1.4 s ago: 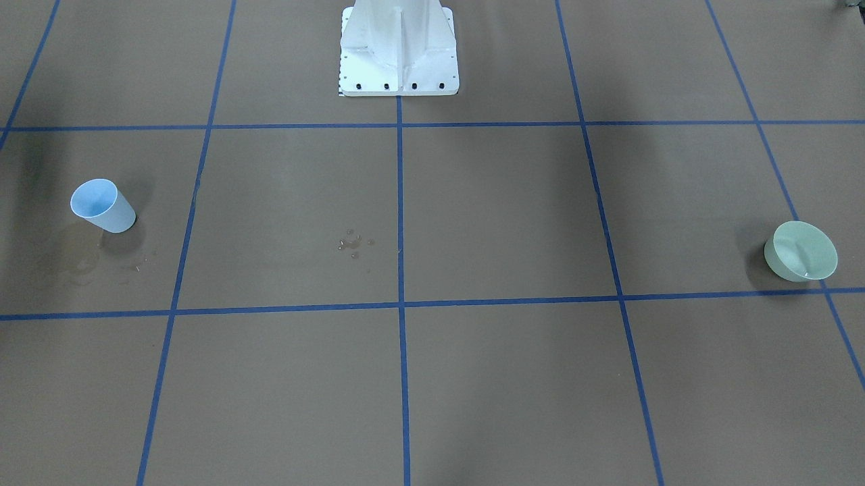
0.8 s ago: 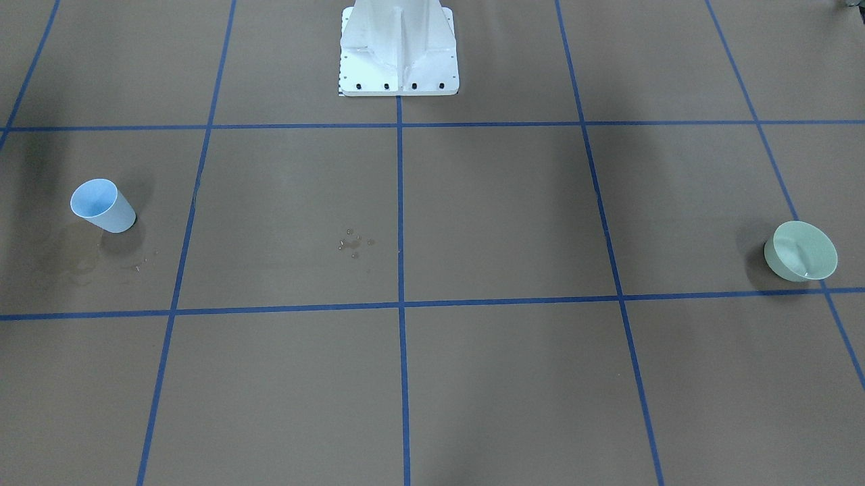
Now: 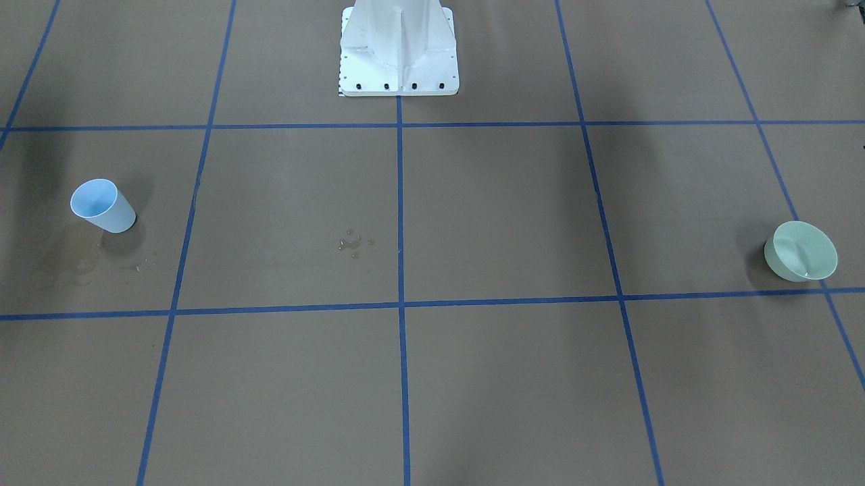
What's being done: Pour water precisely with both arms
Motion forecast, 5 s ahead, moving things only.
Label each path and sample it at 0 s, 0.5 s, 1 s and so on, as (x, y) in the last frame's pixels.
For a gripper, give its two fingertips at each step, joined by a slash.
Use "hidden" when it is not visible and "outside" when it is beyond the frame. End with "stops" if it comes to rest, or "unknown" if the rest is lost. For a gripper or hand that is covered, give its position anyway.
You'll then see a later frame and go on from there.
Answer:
pale green bowl: (800, 251) (800, 251) (800, 251) (800, 251) (795, 254) (781, 262) (658, 254) (530, 245) (466, 248) (409, 251) (405, 248)
robot's left gripper: outside/(845, 159) (864, 206)/(822, 205) (864, 233)/(824, 236) (847, 241)/(808, 243) (835, 241)/(804, 243) (808, 253)/(807, 254) (707, 251)/(706, 251) (518, 238)/(517, 238) (452, 243)/(451, 244) (438, 245)/(437, 245) (433, 242)/(432, 242)

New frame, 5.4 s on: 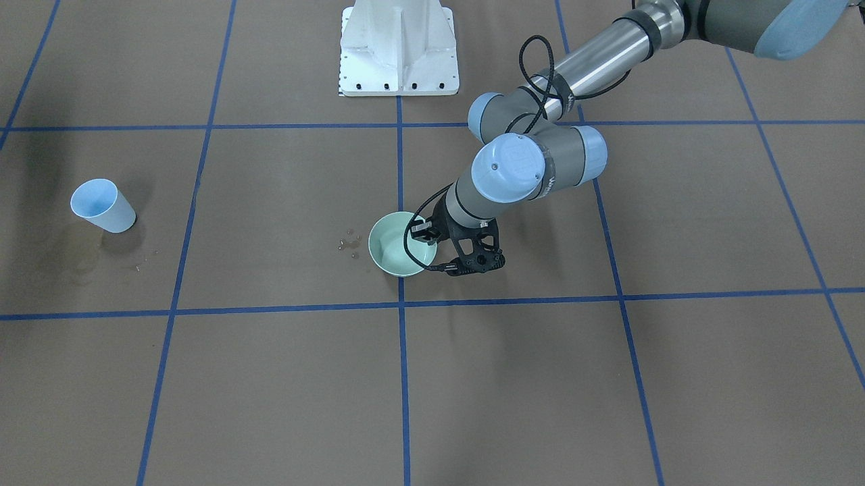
robot's left gripper: (431, 239)/(430, 239) (433, 237)/(426, 238) (440, 230)/(410, 232) (476, 200)/(436, 203) (495, 193)/(453, 198) (498, 192)/(456, 196) (499, 191)/(456, 195) (502, 191)/(458, 195) stops
robot's right gripper: outside outside outside outside (61, 184)/(13, 212) (71, 164)/(25, 196) (72, 164)/(26, 195) (88, 169)/(41, 197) (111, 175)/(65, 201) (113, 180)/(67, 205) (123, 185)/(77, 210)

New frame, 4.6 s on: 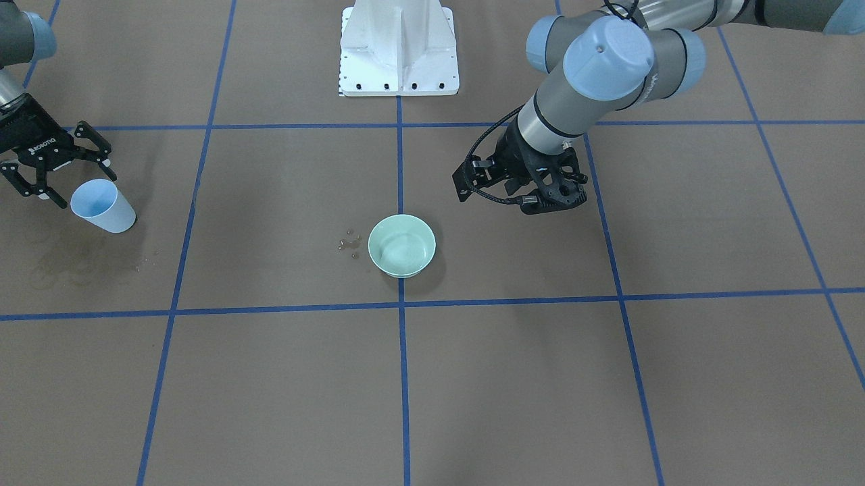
light blue cup: (103, 205) (103, 205) (103, 205) (103, 205) (103, 205) (109, 204) (114, 203) (123, 204) (181, 225) (238, 237) (294, 237)
robot's left gripper: (506, 191)/(462, 196) (506, 191)/(462, 196) (506, 191)/(462, 196) (506, 191)/(463, 196) (507, 190)/(463, 195) (507, 190)/(463, 195) (506, 190)/(462, 195) (507, 191)/(463, 195) (525, 198)/(481, 204) (574, 210)/(531, 215) (604, 216)/(561, 220)
robot's right gripper: (114, 181)/(68, 206) (124, 187)/(79, 212) (129, 194)/(83, 218) (133, 195)/(88, 219) (129, 199)/(85, 223) (131, 202)/(88, 225) (131, 205)/(97, 225) (147, 202)/(113, 223) (206, 227)/(170, 247) (302, 238)/(266, 256) (345, 230)/(312, 248)

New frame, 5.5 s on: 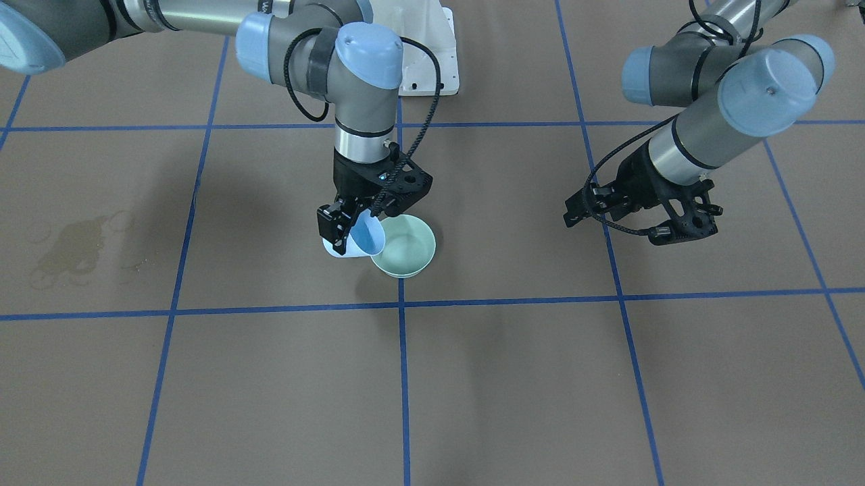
light blue cup: (355, 236) (360, 234) (364, 228) (366, 219) (365, 211) (347, 215) (288, 223) (185, 235) (126, 232) (66, 228) (8, 225)
robot's left gripper: (615, 217)/(572, 221) (642, 218)/(598, 220) (652, 218)/(609, 220) (653, 218)/(609, 220) (654, 218)/(610, 220) (653, 217)/(609, 219) (652, 214)/(608, 216) (652, 215)/(608, 216) (649, 213)/(605, 214) (644, 208)/(600, 209) (643, 206)/(599, 207)
robot's right gripper: (369, 235)/(344, 255) (365, 236)/(360, 256) (363, 225)/(371, 244) (358, 217)/(370, 236) (358, 211)/(371, 231) (361, 215)/(364, 229) (294, 228)/(262, 238) (208, 243)/(162, 251) (104, 227)/(60, 234) (50, 226)/(11, 231) (21, 229)/outside

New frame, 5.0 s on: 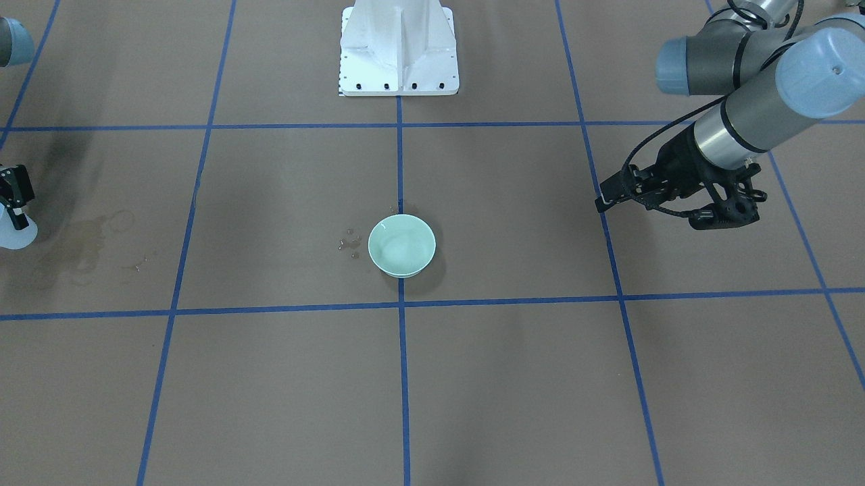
light blue cup: (8, 225) (16, 223) (24, 221) (30, 219) stops
robot's left gripper: (643, 206)/(599, 207) (643, 204)/(599, 206) (644, 202)/(600, 203) (644, 202)/(600, 203) (644, 202)/(600, 203) (643, 202)/(599, 203) (640, 203)/(596, 204) (590, 204)/(545, 207) (512, 222)/(464, 224) (475, 235)/(428, 239) (461, 245)/(418, 248)
robot's right gripper: (21, 229)/outside (38, 225)/(2, 228) (46, 226)/(9, 229) (52, 227)/(16, 230) (56, 223)/(9, 228) (55, 216)/(5, 223) (19, 212)/outside outside outside outside outside

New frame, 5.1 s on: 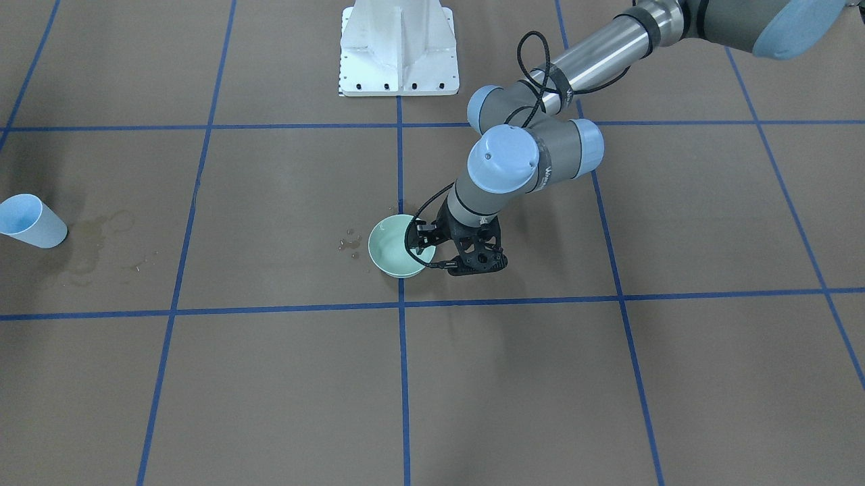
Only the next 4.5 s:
pale green bowl: (401, 246) (432, 239) (463, 233) (534, 223) (643, 210) (696, 205) (706, 206) stops
robot's left gripper: (458, 244)/(418, 248) (435, 246)/(430, 246) (450, 240)/(449, 240) (588, 218)/(587, 217) (694, 206)/(693, 206) (728, 209)/(727, 209) (732, 211)/(731, 210) (740, 212)/(725, 209) (768, 214)/(726, 207) (830, 209)/(778, 200)

